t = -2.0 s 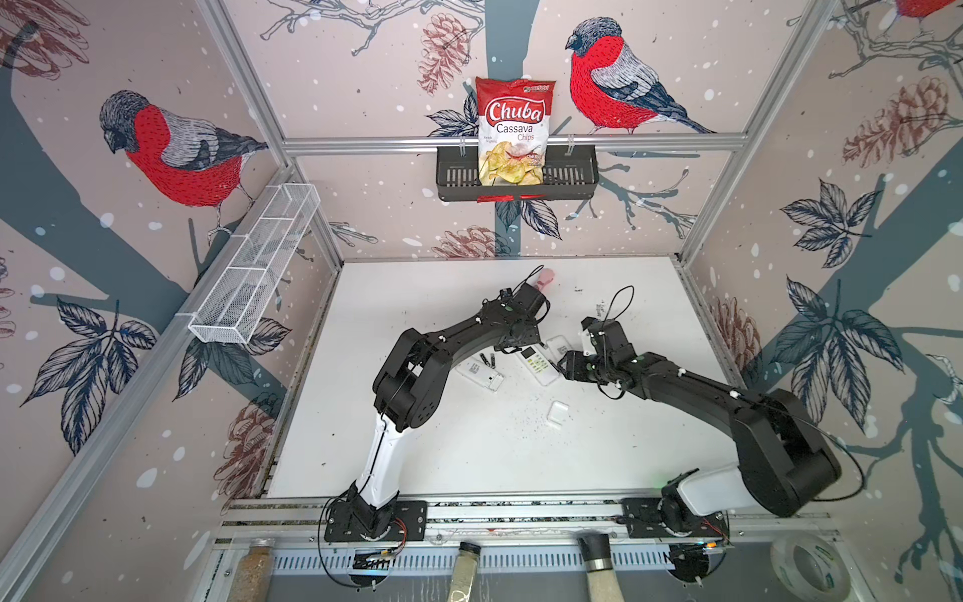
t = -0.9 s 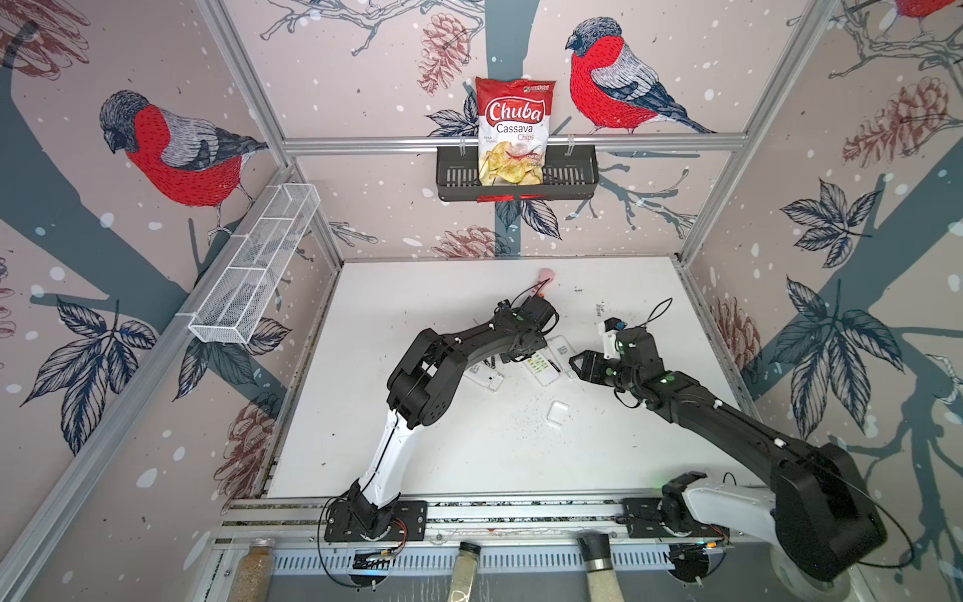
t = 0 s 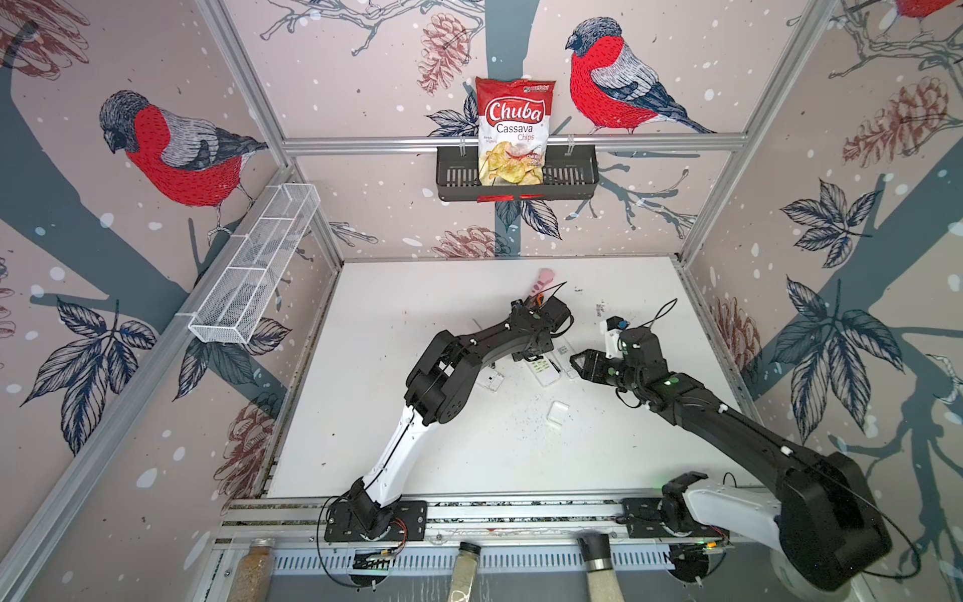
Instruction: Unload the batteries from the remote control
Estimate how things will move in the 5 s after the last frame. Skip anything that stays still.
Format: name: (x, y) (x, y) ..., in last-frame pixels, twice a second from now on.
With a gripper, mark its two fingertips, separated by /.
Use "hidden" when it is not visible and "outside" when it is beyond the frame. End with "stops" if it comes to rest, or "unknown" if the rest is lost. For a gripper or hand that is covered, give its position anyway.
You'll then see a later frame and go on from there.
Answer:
white remote control with coloured buttons: (542, 367) (536, 367) (530, 363) (528, 361) (527, 361) (526, 361) (525, 360) (525, 332) (538, 308) stops
robot's left gripper: (518, 351)/(538, 344) (517, 349)/(535, 344) (510, 339)/(528, 335) (508, 344)/(530, 339) (512, 346)/(530, 343) (514, 347)/(531, 344) (513, 337)/(531, 332) (515, 320)/(529, 313) (543, 284)/(549, 280) (552, 273)/(553, 269) (553, 273)/(552, 269)
robot's right gripper: (571, 359)/(586, 363) (573, 359)/(588, 363) (573, 360)/(588, 363) (573, 360)/(589, 364) (573, 360)/(589, 364) (574, 359)/(590, 363) (580, 355)/(595, 359) (574, 341)/(590, 348) (557, 306)/(564, 309) (545, 291)/(553, 292) (541, 290)/(548, 291)

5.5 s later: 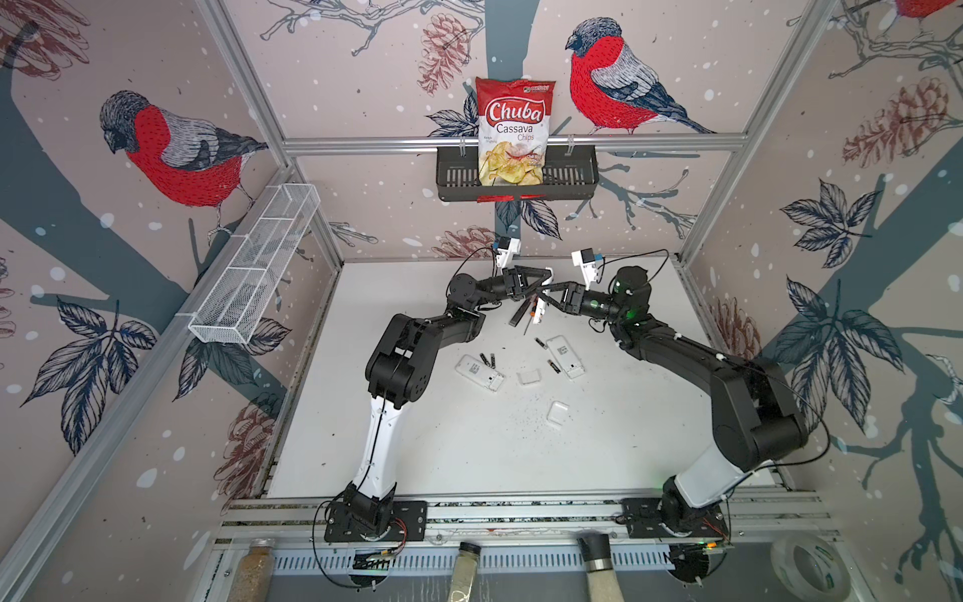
white remote control with coloured buttons: (540, 304) (541, 304) (549, 301) (559, 309) (567, 324) (576, 339) (562, 353) (551, 359) stops
white remote control: (566, 357) (566, 357) (566, 357) (565, 357) (563, 357) (562, 358) (544, 364) (532, 368) stops
white battery cover: (530, 376) (530, 376) (530, 376) (530, 376) (530, 376) (530, 376) (520, 381) (514, 386) stops
small black battery: (554, 366) (554, 366) (554, 366) (553, 366) (553, 366) (552, 366) (534, 371) (519, 375) (513, 377) stops
small black battery: (540, 343) (540, 343) (540, 343) (540, 343) (540, 343) (540, 343) (528, 341) stops
small black battery: hidden hidden (554, 319) (560, 327) (570, 342) (580, 356) (568, 370) (558, 375) stops
small black battery: hidden hidden (554, 316) (559, 324) (569, 338) (579, 351) (567, 365) (557, 371) stops
robot's left gripper: (552, 277)/(551, 273) (552, 278)/(549, 274) (516, 277)/(517, 269) (500, 295)/(519, 289) (504, 303)/(528, 299) (503, 305)/(529, 301) (501, 307)/(527, 303) (496, 309)/(523, 305) (517, 299)/(531, 300) (528, 313)/(539, 316) (527, 318)/(536, 320)
robot's right gripper: (537, 290)/(541, 292) (537, 290)/(540, 292) (540, 288)/(547, 290) (564, 319)/(581, 321) (583, 335)/(601, 335) (579, 342)/(597, 340) (551, 352)/(568, 348) (536, 358)/(557, 353) (557, 339)/(578, 338) (586, 328)/(606, 333) (590, 331)/(610, 335)

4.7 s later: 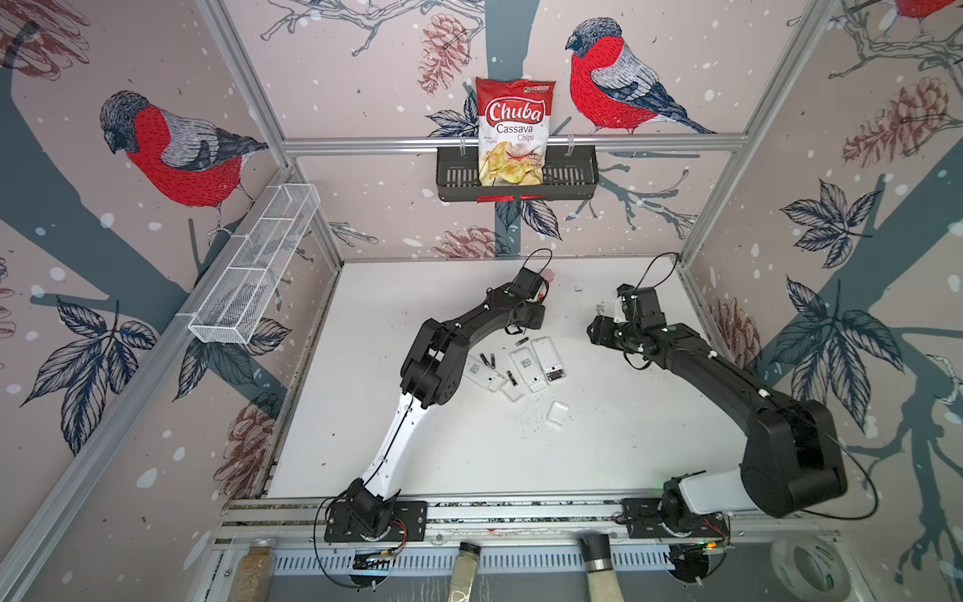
orange and black screwdriver: (533, 312) (533, 312) (533, 311) (539, 311) (544, 315) (548, 321) (555, 319) (570, 314) (591, 341) (593, 364) (584, 368)
robot's left gripper: (530, 317)/(539, 319) (528, 318)/(534, 319) (530, 320)/(531, 320) (533, 320)/(533, 320) (540, 326)/(541, 326) (544, 330)/(545, 331) (545, 330)/(546, 331) (526, 308)/(553, 330) (524, 317)/(542, 327) (535, 336)/(546, 342) (537, 343)/(546, 348)
robot's right gripper: (588, 330)/(608, 334) (591, 330)/(611, 335) (593, 329)/(613, 336) (579, 318)/(592, 326) (547, 314)/(558, 317) (543, 317)/(550, 320) (546, 318)/(549, 319) (567, 305)/(570, 307) (599, 337)/(603, 339) (595, 354)/(599, 356) (585, 358)/(590, 360)

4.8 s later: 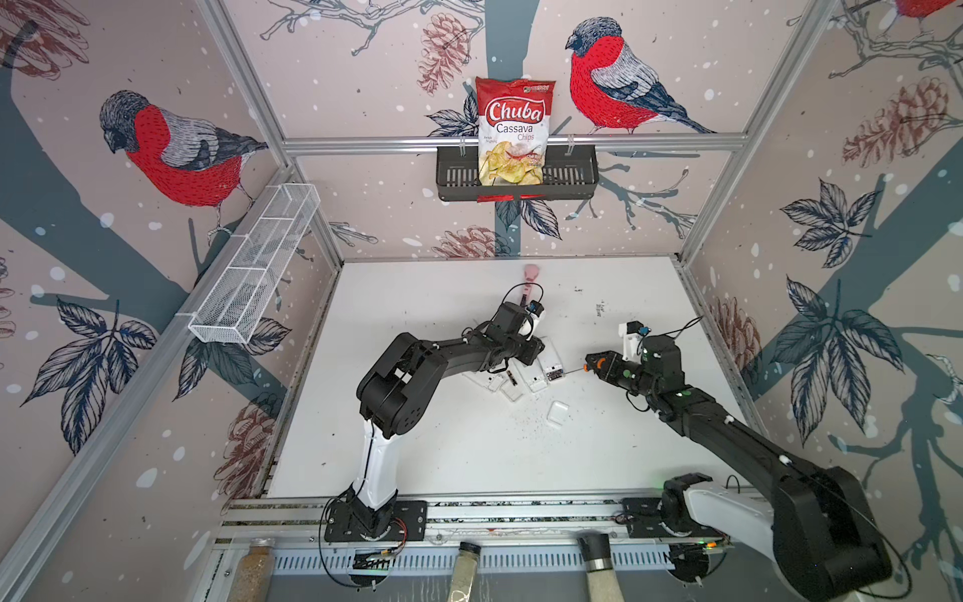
orange and black screwdriver: (587, 367) (580, 369) (578, 367) (576, 367) (576, 370) (578, 375) (581, 372) (593, 361) (589, 350) (577, 343) (579, 328)
robot's right gripper: (587, 357)/(591, 359) (583, 359)/(587, 361) (582, 355)/(586, 357) (579, 357)/(583, 359) (581, 362)/(585, 365) (581, 367)/(584, 371) (583, 365)/(586, 368) (590, 357)/(593, 360) (595, 339)/(599, 342) (575, 335)/(578, 338) (578, 317)/(581, 320)

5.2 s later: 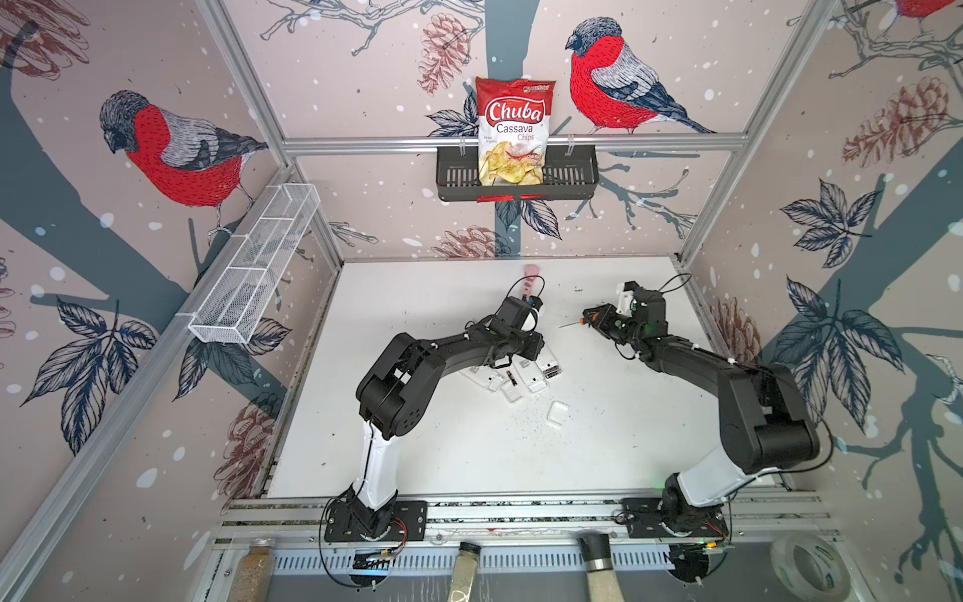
orange and black screwdriver: (584, 321) (588, 353) (583, 368) (576, 369) (574, 368) (572, 367) (571, 365) (572, 360) (573, 368) stops
small black battery: (552, 372) (552, 372) (552, 372) (552, 372) (551, 372) (549, 371) (554, 375) (570, 387) (588, 385) hidden hidden
robot's right gripper: (584, 312)/(588, 315) (593, 348)/(597, 350) (583, 359)/(587, 361) (580, 360)/(584, 363) (579, 360)/(582, 363) (578, 359)/(581, 362) (569, 358)/(572, 361) (571, 349)/(575, 352) (576, 360)/(579, 362) stops

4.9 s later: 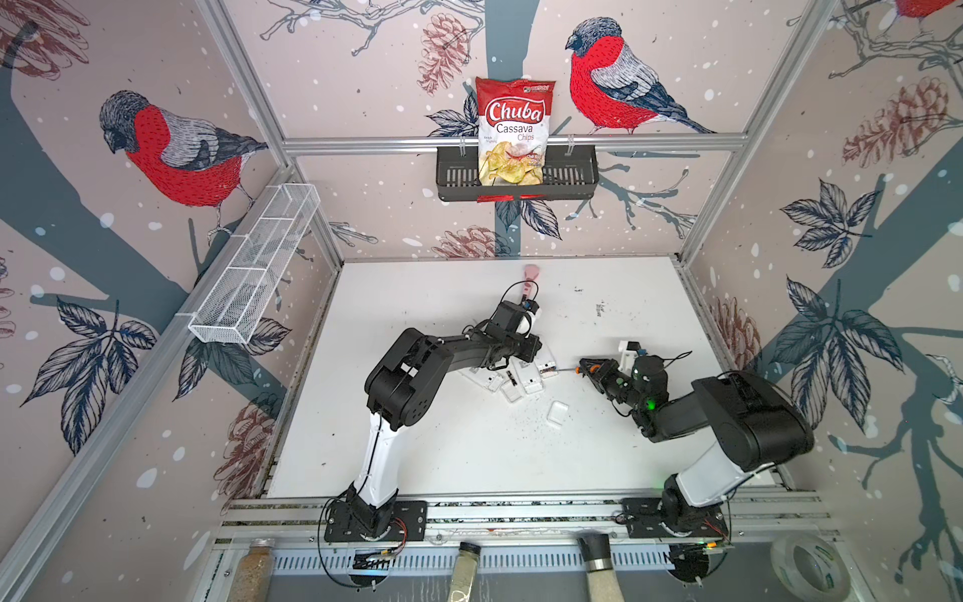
orange and black screwdriver: (579, 369) (573, 370) (580, 361) (591, 349) (601, 340) (612, 337) (585, 347) (575, 347) (571, 335) (560, 326) (555, 324)
robot's left gripper: (536, 345)/(540, 347) (536, 345)/(540, 346) (536, 344)/(540, 346) (528, 343)/(532, 345) (530, 330)/(535, 332) (521, 324)/(541, 332) (498, 323)/(529, 332) (482, 320)/(516, 327) (418, 321)/(455, 314) (364, 337)/(400, 328) (361, 354)/(396, 345)
robot's right gripper: (581, 361)/(583, 365) (576, 362)/(578, 366) (573, 352)/(575, 356) (574, 344)/(576, 347) (620, 330)/(623, 334) (631, 329)/(634, 333) (572, 342)/(581, 348) (576, 334)/(598, 345) (615, 315)/(648, 330) (646, 333)/(684, 348) (651, 343)/(691, 357)

